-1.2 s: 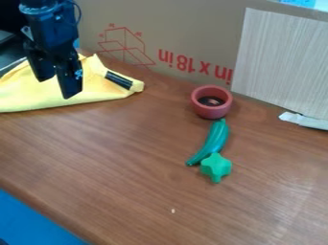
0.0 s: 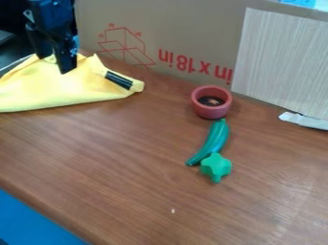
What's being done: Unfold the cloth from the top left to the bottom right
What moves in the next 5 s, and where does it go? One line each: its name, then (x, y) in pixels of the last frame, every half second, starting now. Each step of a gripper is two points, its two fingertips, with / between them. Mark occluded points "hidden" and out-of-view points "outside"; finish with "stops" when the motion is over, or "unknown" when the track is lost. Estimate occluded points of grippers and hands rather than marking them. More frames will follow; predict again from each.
black robot gripper: (42, 58)/(64, 73) (38, 57)/(62, 74) (40, 60)/(64, 77) (43, 56)/(68, 72) (45, 53)/(67, 68) (47, 56)/(65, 70) (50, 59)/(64, 72) (52, 60)/(61, 69) (53, 60)/(58, 66) (51, 71)/(55, 75) (46, 91)/(54, 93)

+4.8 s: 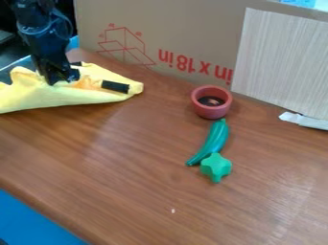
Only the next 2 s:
yellow cloth: (63, 89) (63, 96) (63, 108) (61, 115) (61, 114)
black robot gripper: (48, 82)/(52, 85) (43, 104)/(58, 104) (46, 133)/(65, 136) (55, 155)/(73, 164) (43, 124)/(70, 148)

